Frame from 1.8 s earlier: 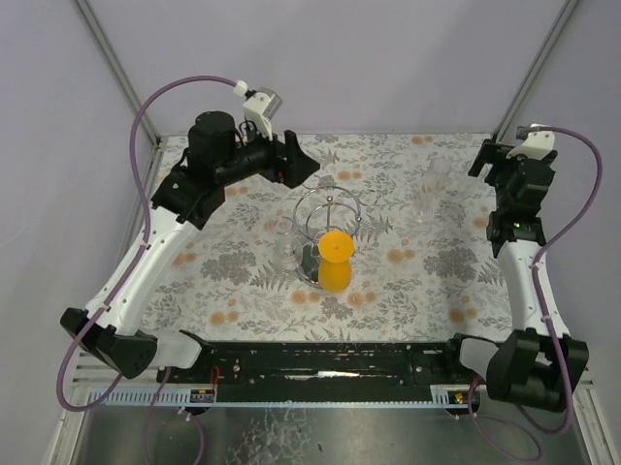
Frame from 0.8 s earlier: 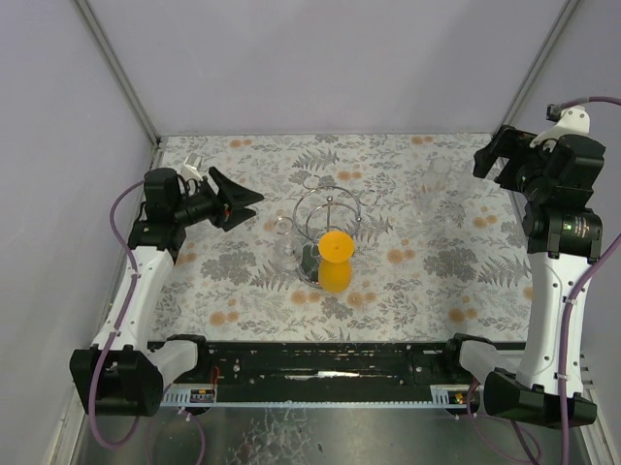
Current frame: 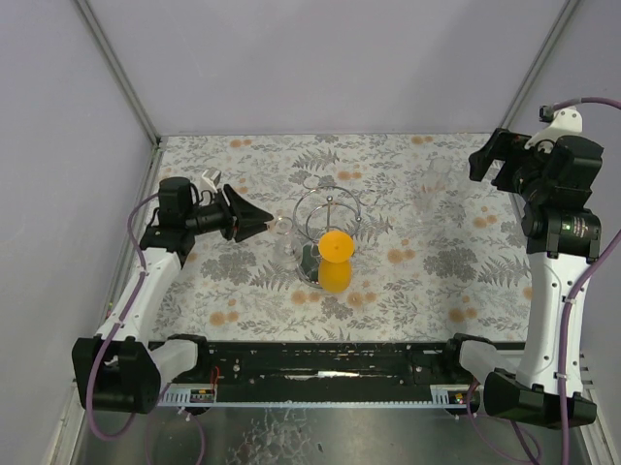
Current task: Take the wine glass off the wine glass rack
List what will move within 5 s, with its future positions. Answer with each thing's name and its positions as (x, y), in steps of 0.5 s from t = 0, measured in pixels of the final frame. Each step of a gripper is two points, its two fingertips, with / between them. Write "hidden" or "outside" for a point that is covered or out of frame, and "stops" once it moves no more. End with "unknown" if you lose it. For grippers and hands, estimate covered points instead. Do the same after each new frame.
clear wine glass: (288, 247) (288, 247) (283, 246) (277, 245) (271, 240) (261, 215) (258, 151) (335, 137) (389, 149) (407, 183) (415, 204)
robot's left gripper: (270, 225)/(274, 216) (276, 226)/(278, 221) (275, 226)/(276, 225) (274, 226)/(274, 226) (265, 222)/(265, 221) (255, 213)/(255, 212) (248, 146)/(248, 146) (333, 130)/(334, 131) (383, 206)/(383, 208) (385, 239)/(384, 240) (388, 249)/(387, 251)
robot's right gripper: (472, 156)/(511, 163) (473, 161)/(513, 167) (470, 166)/(510, 172) (469, 168)/(509, 174) (469, 167)/(508, 172) (469, 167)/(508, 172) (469, 147)/(507, 156) (474, 137)/(508, 153) (453, 131)/(472, 151) (434, 145)/(443, 166) (425, 169)/(436, 184)

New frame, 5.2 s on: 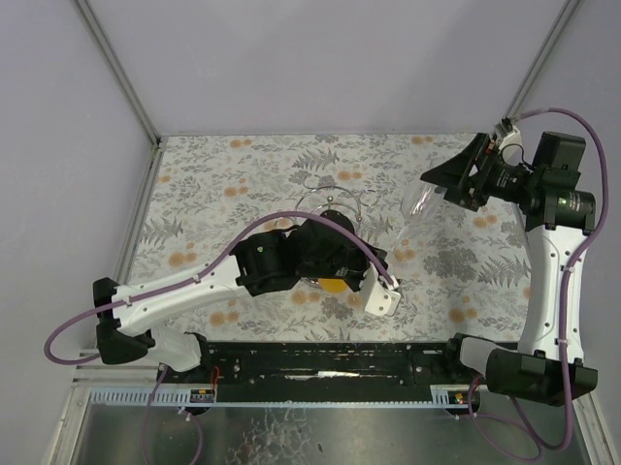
clear wine glass: (416, 210) (418, 216) (425, 217) (474, 204) (477, 221) stops
robot's left gripper: (387, 256)/(387, 258) (382, 262)/(381, 263) (392, 239)/(378, 269) (394, 199)/(395, 239) (370, 165)/(386, 200) (333, 149)/(356, 173) (325, 148)/(349, 171) (326, 156)/(349, 177) (301, 150)/(326, 168) (270, 179)/(290, 186) (302, 235)/(306, 237)
robot's right gripper: (422, 176)/(434, 191) (418, 196)/(430, 208) (426, 190)/(442, 202) (479, 176)/(508, 186) (483, 198)/(511, 207) (475, 206)/(500, 216) (473, 208)/(498, 217) (470, 205)/(504, 217) (488, 187)/(525, 201) (502, 153)/(544, 168) (483, 171)/(523, 184)

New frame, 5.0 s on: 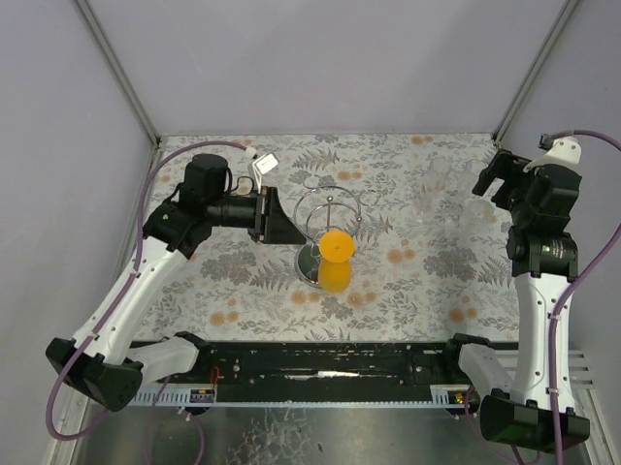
robot's left gripper: (302, 238)/(307, 239) (299, 243)/(307, 243) (280, 209)/(296, 211) (275, 194)/(293, 202) (263, 183)/(287, 189) (262, 181)/(287, 187) (261, 179)/(286, 183) (260, 179)/(285, 183) (261, 179)/(285, 183) (259, 181)/(283, 186) (249, 168)/(274, 171)
robot's right gripper: (483, 172)/(523, 185) (480, 172)/(518, 185) (451, 193)/(473, 215) (456, 112)/(466, 142) (357, 138)/(373, 161) (314, 190)/(335, 210) (295, 239)/(317, 257) (314, 261)/(333, 280) (333, 261)/(357, 275) (316, 250)/(339, 267) (262, 209)/(297, 221)

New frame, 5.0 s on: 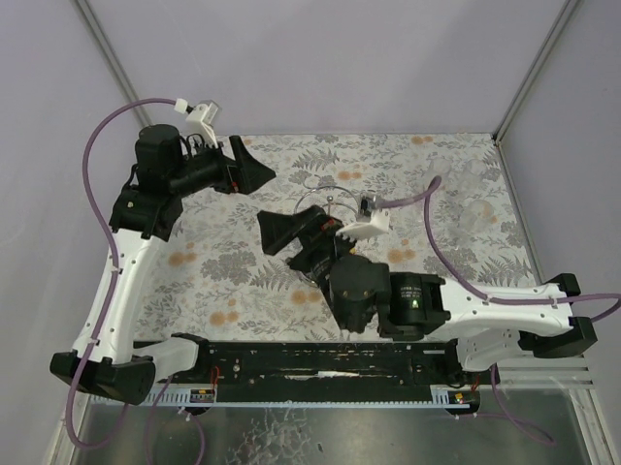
robot's left gripper: (249, 168)/(274, 172) (257, 187)/(273, 185) (267, 215)/(278, 207) (270, 245)/(277, 236) (289, 275)/(298, 263) (313, 262)/(325, 249) (317, 249)/(328, 236) (324, 254)/(333, 245) (327, 256)/(329, 253) (327, 252)/(327, 252) (327, 249)/(328, 248)
robot's right gripper: (262, 210)/(297, 223) (352, 101)/(397, 121) (346, 77)/(388, 95) (353, 70)/(392, 83) (392, 83)/(431, 99) (392, 85)/(432, 100) (398, 93)/(438, 108) (399, 93)/(438, 108) (400, 93)/(439, 109) stops

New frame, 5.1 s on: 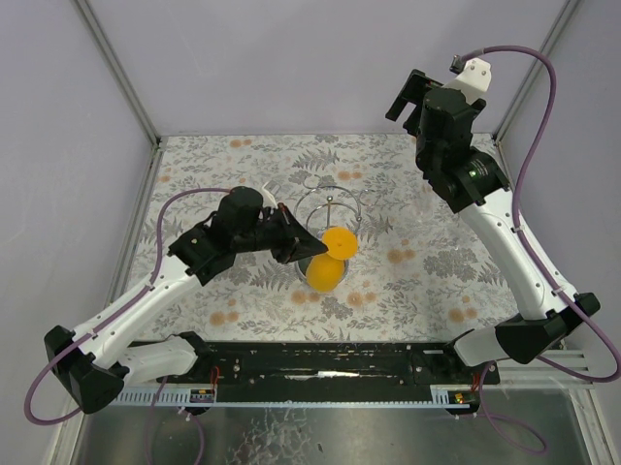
orange wine glass: (332, 260) (342, 269) (354, 270) (373, 250) (389, 215) (394, 201) (400, 218) (406, 235) (408, 244) (407, 247) (407, 250)
robot's left gripper: (328, 250)/(328, 249) (338, 261)/(339, 261) (346, 262)/(347, 261) (357, 242)/(357, 242) (365, 215)/(365, 216) (369, 230)/(369, 231) (375, 260)/(375, 262) (375, 271)/(375, 272) (370, 276)/(370, 277) stops
robot's right gripper: (403, 96)/(442, 112) (403, 96)/(442, 112) (413, 92)/(452, 111) (446, 68)/(488, 92) (454, 58)/(497, 84) (439, 84)/(479, 109) (437, 113)/(476, 137) (422, 158)/(462, 176) (421, 187)/(460, 201) (406, 204)/(442, 214) (401, 214)/(429, 221)

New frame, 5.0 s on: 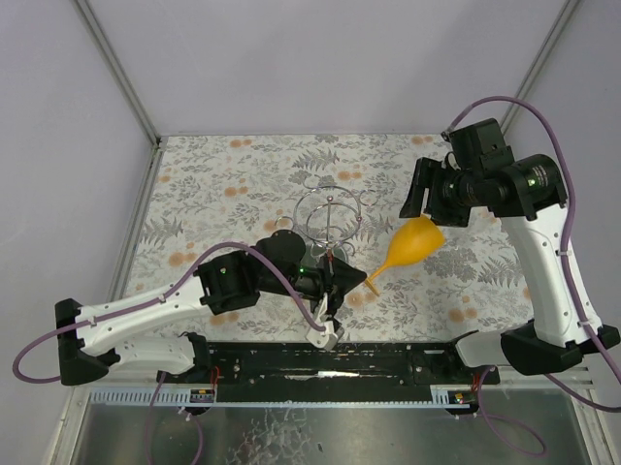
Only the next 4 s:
orange wine glass: (407, 250) (413, 258) (425, 264) (432, 241) (438, 217) (435, 211) (437, 224) stops
robot's left gripper: (368, 280)/(368, 281) (363, 287)/(363, 287) (369, 270)/(368, 271) (391, 207)/(392, 211) (366, 155)/(390, 199) (355, 153)/(381, 188) (353, 153)/(378, 186) (347, 150)/(372, 183) (301, 143)/(330, 165)
robot's right gripper: (401, 214)/(429, 221) (416, 224)/(419, 224) (415, 228)/(415, 228) (443, 197)/(443, 197) (437, 198)/(437, 198) (429, 199)/(429, 199) (426, 206)/(431, 206) (415, 203)/(452, 206) (431, 186)/(469, 196)

